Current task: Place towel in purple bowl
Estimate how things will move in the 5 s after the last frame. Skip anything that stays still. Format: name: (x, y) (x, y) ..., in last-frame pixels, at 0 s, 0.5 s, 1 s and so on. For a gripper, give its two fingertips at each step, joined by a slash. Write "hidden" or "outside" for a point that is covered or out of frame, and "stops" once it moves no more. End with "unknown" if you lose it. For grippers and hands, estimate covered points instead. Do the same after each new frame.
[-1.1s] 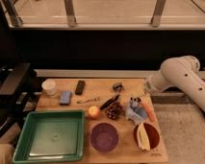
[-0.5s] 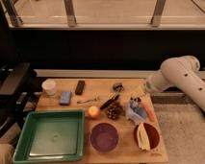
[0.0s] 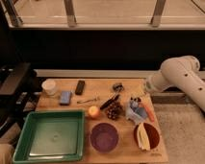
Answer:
light blue towel: (133, 115) (133, 115) (133, 115) (133, 115) (133, 115) (133, 115) (133, 115) (133, 113) (132, 112) (129, 117) (124, 122)
robot's right gripper: (149, 93)/(134, 98) (149, 93)/(134, 98) (149, 93)/(134, 98) (146, 98)/(131, 103) (142, 102)/(127, 107) (136, 106)/(123, 111) (132, 108)/(124, 112) (129, 111)/(128, 111) (131, 107)/(130, 107) (125, 118)/(124, 119) (125, 119)/(124, 120)

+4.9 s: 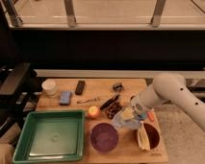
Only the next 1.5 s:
light blue towel: (126, 121) (116, 129) (104, 139) (103, 141)
robot's right gripper: (125, 118)/(124, 119) (114, 125)/(113, 127) (102, 133)/(97, 142) (107, 129)/(96, 146)

